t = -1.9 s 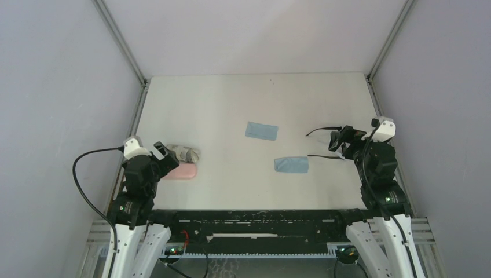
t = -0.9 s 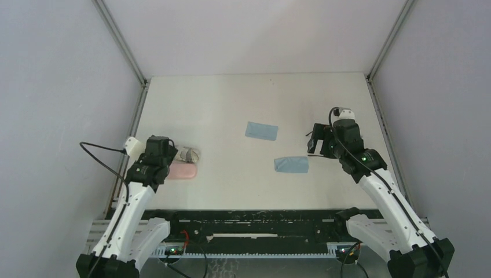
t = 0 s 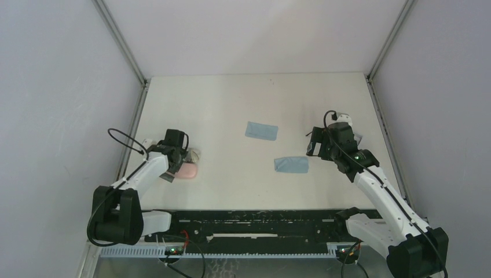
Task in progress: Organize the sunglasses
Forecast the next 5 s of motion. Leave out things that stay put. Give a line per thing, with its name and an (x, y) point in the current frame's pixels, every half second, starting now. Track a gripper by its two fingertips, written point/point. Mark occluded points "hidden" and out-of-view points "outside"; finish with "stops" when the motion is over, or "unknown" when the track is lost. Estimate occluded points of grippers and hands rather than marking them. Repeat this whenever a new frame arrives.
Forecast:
pink glasses case: (178, 171) (179, 170) (181, 168) (205, 158) (240, 159) (256, 161) (257, 155) (257, 154) (258, 157) (258, 157) (256, 145)
left gripper: (176, 159)/(171, 180) (179, 159)/(172, 180) (183, 160)/(174, 180) (201, 151)/(207, 161) (234, 153)/(246, 160) (253, 154)/(262, 165) (254, 148)/(261, 162) (255, 145)/(261, 162) (256, 148)/(260, 164) (256, 148)/(260, 165) (251, 139)/(258, 151)
right gripper: (311, 143)/(308, 154) (311, 143)/(309, 155) (311, 144)/(310, 155) (310, 145)/(312, 159) (307, 148)/(313, 163) (299, 147)/(303, 164) (287, 144)/(287, 164) (273, 140)/(270, 163) (265, 142)/(262, 161) (263, 143)/(259, 159) (265, 135)/(258, 145)

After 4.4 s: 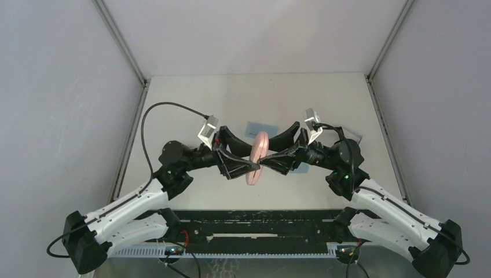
pink glasses case: (258, 158) (256, 146) (254, 142) (249, 140) (236, 149) hidden hidden hidden (242, 167) stops
left gripper: (256, 150)/(260, 167) (252, 139)/(259, 152) (249, 136)/(256, 146) (244, 135)/(252, 143) (233, 143)/(243, 151) (234, 149)/(244, 157) (235, 155)/(246, 163) (235, 157)/(247, 166) (232, 153)/(249, 167) (231, 137)/(252, 167) (214, 136)/(227, 154)
right gripper: (263, 144)/(259, 161) (265, 135)/(259, 146) (265, 133)/(257, 140) (275, 134)/(286, 154) (298, 141)/(303, 160) (305, 145)/(309, 162) (310, 148)/(313, 164) (309, 148)/(312, 165) (308, 149)/(311, 166) (301, 149)/(301, 168) (276, 151)/(270, 173)

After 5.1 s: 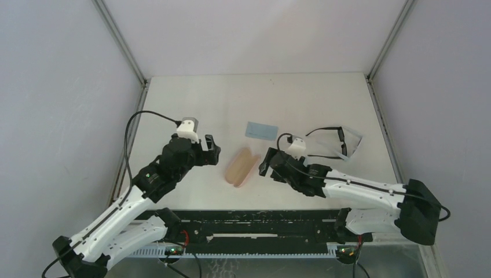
pink glasses case: (242, 167) (242, 167) (241, 168) (239, 170) (240, 169) (241, 166) (242, 165) (242, 165) (244, 159) (246, 150) (248, 144)
left gripper: (209, 136)/(219, 151) (199, 140)/(209, 154) (194, 143)/(203, 156) (193, 142)/(202, 155) (191, 141)/(200, 154) (189, 140)/(198, 154) (189, 139)/(199, 152) stops
right gripper: (269, 151)/(261, 174) (254, 157)/(246, 176) (245, 160)/(240, 178) (240, 159)/(243, 178) (239, 155)/(250, 172) (239, 151)/(252, 167) (245, 154)/(252, 171) (246, 159)/(252, 176) (251, 153)/(257, 169) (258, 143)/(263, 157) (263, 135)/(267, 148)

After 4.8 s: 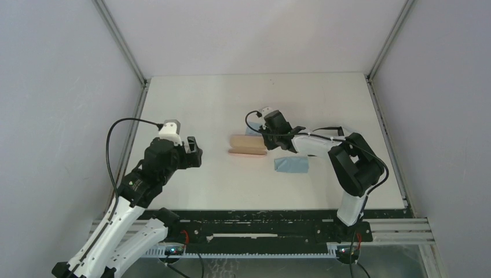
left gripper: (191, 137)/(202, 151) (190, 137)/(201, 151) (188, 134)/(201, 149) (179, 133)/(199, 145) (180, 135)/(201, 147) (183, 136)/(204, 149) (185, 136)/(206, 150) (185, 137)/(207, 151) (188, 137)/(209, 151) (192, 137)/(212, 152) (195, 137)/(215, 152)
right gripper: (263, 136)/(268, 149) (262, 134)/(266, 145) (272, 130)/(275, 141) (291, 138)/(292, 150) (282, 153)/(283, 166) (277, 156)/(279, 169) (276, 157)/(278, 170) (274, 160)/(276, 172) (274, 158)/(277, 171) (290, 156)/(290, 168) (301, 156)/(300, 167)

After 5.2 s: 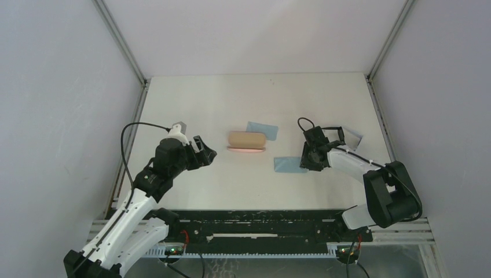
light blue cleaning cloth: (292, 164) (287, 165) (278, 167) (265, 182) (255, 184) (244, 183) stops
left gripper: (196, 137)/(216, 153) (202, 141)/(221, 158) (209, 145)/(228, 162) (206, 149)/(227, 165) (206, 155)/(226, 167) (206, 160)/(226, 169) (204, 160)/(224, 169) (191, 162)/(212, 169) (182, 164)/(205, 169) stops
right gripper: (304, 157)/(302, 167) (298, 162)/(297, 167) (280, 161)/(281, 167) (271, 171)/(270, 177) (254, 171)/(252, 176) (235, 169)/(233, 173) (240, 165)/(243, 173) (234, 170)/(243, 184) (223, 169)/(231, 183) (217, 169)/(226, 182) (218, 170)/(226, 182)

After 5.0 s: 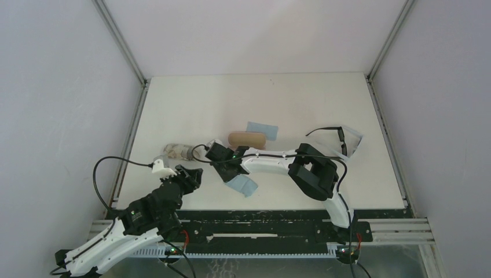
left gripper: (179, 166)/(203, 170) (186, 165)/(209, 170) (198, 160)/(220, 166) (188, 162)/(213, 165) (184, 163)/(208, 166) (180, 164)/(203, 167) (180, 164)/(203, 167) (181, 164)/(205, 167) (194, 160)/(218, 167) (210, 157)/(233, 167) (213, 160)/(233, 171)
right gripper: (218, 170)/(226, 182) (225, 174)/(231, 183) (232, 170)/(236, 175) (225, 171)/(230, 177) (219, 171)/(226, 180) (214, 171)/(223, 183) (215, 172)/(224, 183) (220, 174)/(226, 182) (228, 172)/(232, 177) (236, 168)/(238, 171) (232, 167)/(233, 170)

